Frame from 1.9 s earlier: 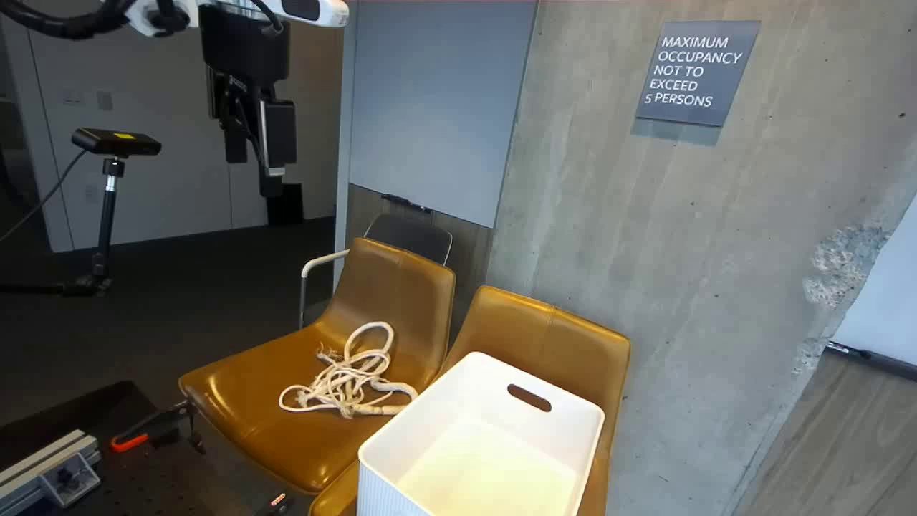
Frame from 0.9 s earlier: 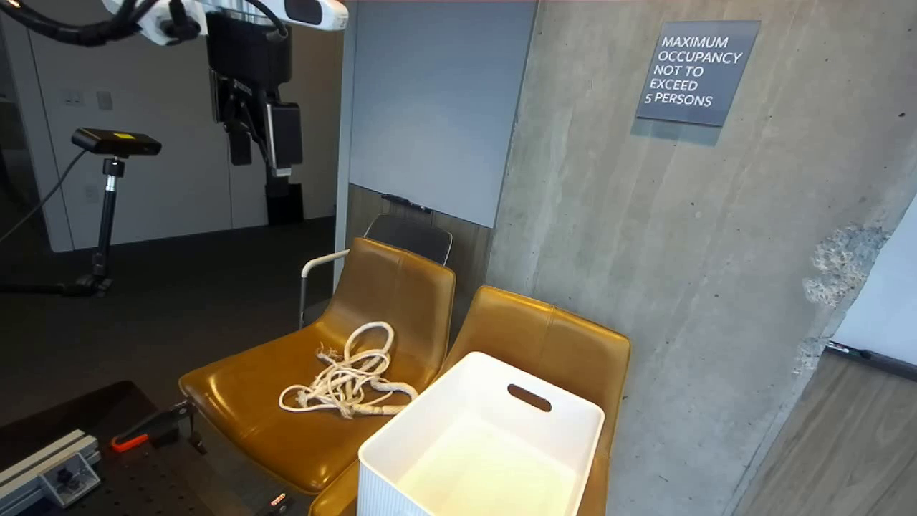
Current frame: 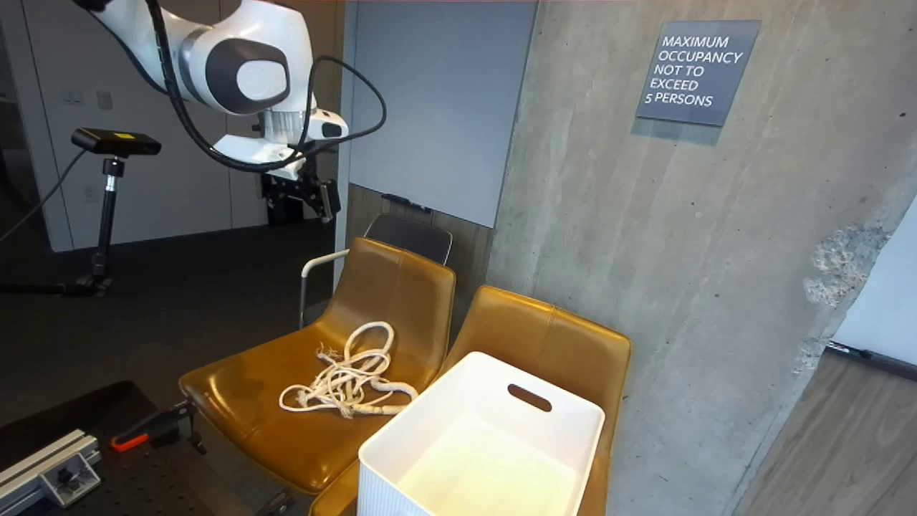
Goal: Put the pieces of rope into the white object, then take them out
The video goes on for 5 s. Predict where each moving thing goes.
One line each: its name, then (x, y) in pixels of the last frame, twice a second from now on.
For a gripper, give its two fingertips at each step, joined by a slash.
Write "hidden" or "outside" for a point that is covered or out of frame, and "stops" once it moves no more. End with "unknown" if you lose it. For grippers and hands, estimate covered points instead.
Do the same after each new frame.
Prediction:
tangled white rope bundle: (341, 373) (341, 373) (341, 373) (340, 373) (340, 373) (340, 372) (347, 352) (374, 309) (421, 265) (482, 188) (560, 158)
thick white rope piece: (370, 391) (370, 391) (370, 391) (370, 391) (370, 391) (370, 390) (371, 377) (382, 348) (410, 308) (464, 249) (523, 228)
gripper: (325, 230)/(285, 219) (331, 282)/(292, 275) (335, 329)/(297, 324) (347, 371)/(310, 366) (343, 387)/(314, 382) (328, 381)/(320, 380) (338, 342)/(332, 341) (374, 271)/(368, 270) (422, 197)/(415, 197) (492, 104)/(483, 106) (585, 4)/(572, 10)

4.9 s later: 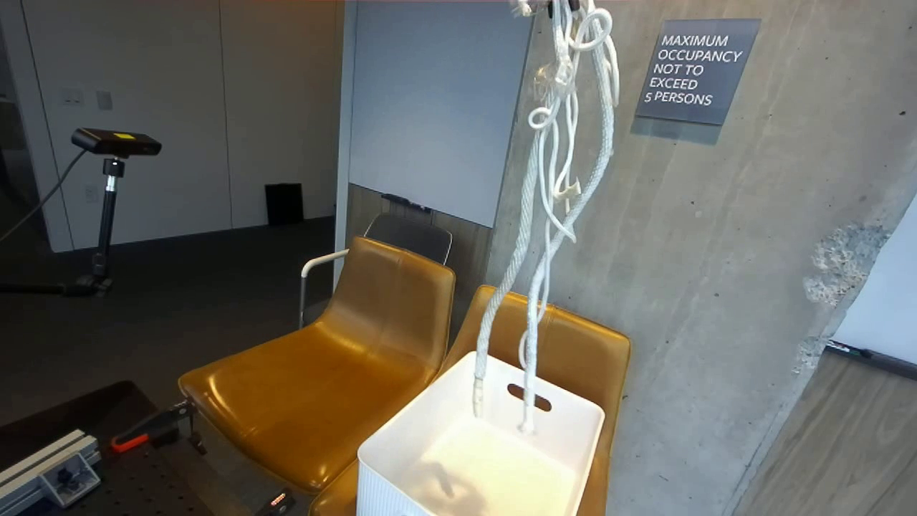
tangled white rope bundle: (560, 151) (556, 204) (538, 258) (519, 312) (503, 367) (500, 434) (499, 474) stops
thick white rope piece: (521, 222) (536, 269) (516, 312) (493, 355) (472, 398) (469, 438) (467, 462) (467, 462) (467, 462) (466, 467) (466, 472)
gripper: (578, 9)/(565, 13) (576, 71)/(564, 74) (531, 193)/(521, 192) (504, 245)/(496, 244) (514, 276)/(500, 274) (511, 290)/(467, 281) (486, 334)/(434, 322) (473, 403)/(423, 387) (478, 449)/(431, 430) (497, 480)/(449, 461) (481, 508)/(448, 494)

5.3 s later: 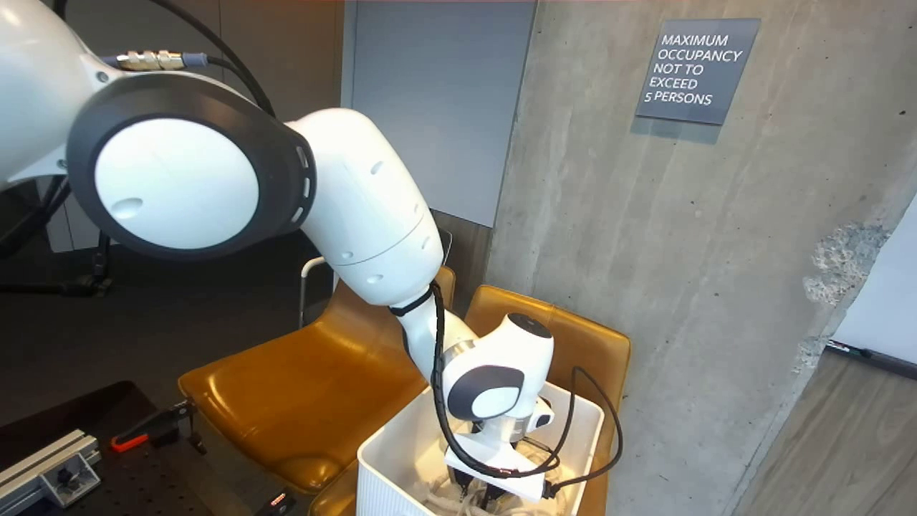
tangled white rope bundle: (497, 479) (508, 480) (542, 426) (542, 330) (488, 247) (400, 193) (337, 191) (336, 218) (337, 245) (346, 277) (351, 322)
thick white rope piece: (466, 474) (476, 468) (497, 437) (498, 383) (479, 347) (456, 350) (438, 380) stops
gripper: (482, 510)/(463, 502) (499, 481)/(493, 479) (550, 395)/(543, 393) (565, 258)/(557, 257) (495, 130)/(488, 130) (396, 81)/(390, 81) (339, 99)/(334, 99) (338, 124)/(333, 124) (342, 163)/(338, 163) (349, 209)/(344, 209) (357, 238)/(353, 237)

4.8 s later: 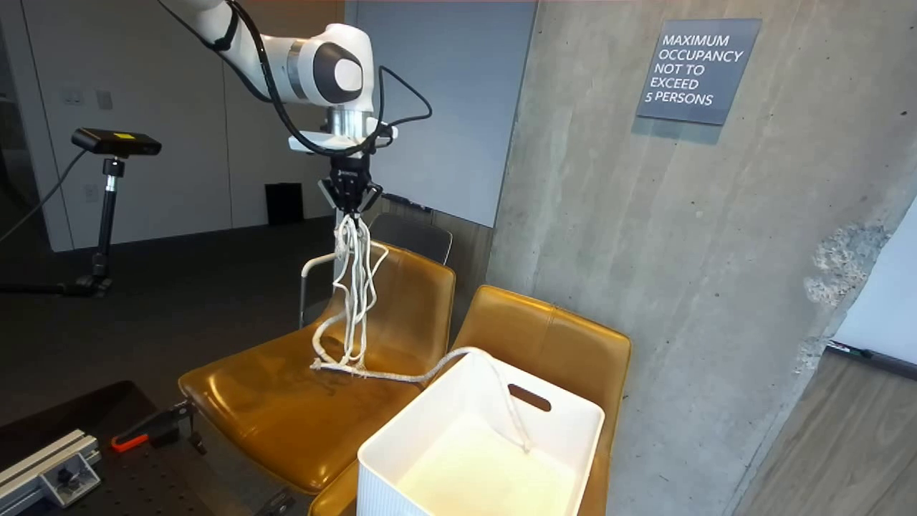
tangled white rope bundle: (351, 297) (351, 361) (350, 376) stops
thick white rope piece: (433, 383) (433, 383) (433, 383) (433, 383) (433, 383) (433, 383) (433, 383) (433, 383) (433, 383) (434, 380) (452, 359)
gripper: (356, 229)/(352, 228) (360, 246)/(346, 244) (379, 249)/(344, 244) (410, 263)/(367, 263) (433, 299)/(395, 309) (438, 309)/(410, 325) (452, 318)/(427, 336) (477, 345)/(452, 364) (481, 342)/(458, 360) (479, 346)/(470, 353) (492, 338)/(489, 340)

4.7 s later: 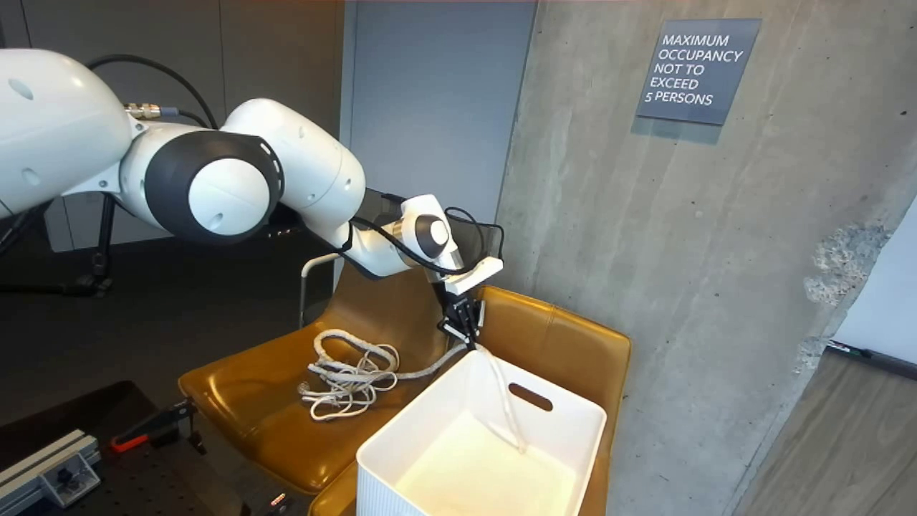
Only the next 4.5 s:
thick white rope piece: (436, 378) (467, 342) (437, 293) (351, 276) (309, 293) (309, 315) (309, 337) stops
gripper: (478, 347)/(475, 350) (511, 314)/(507, 316) (472, 236)/(468, 237) (353, 218)/(349, 218) (330, 242)/(326, 242) (349, 267)/(342, 265) (365, 278)/(338, 272) stops

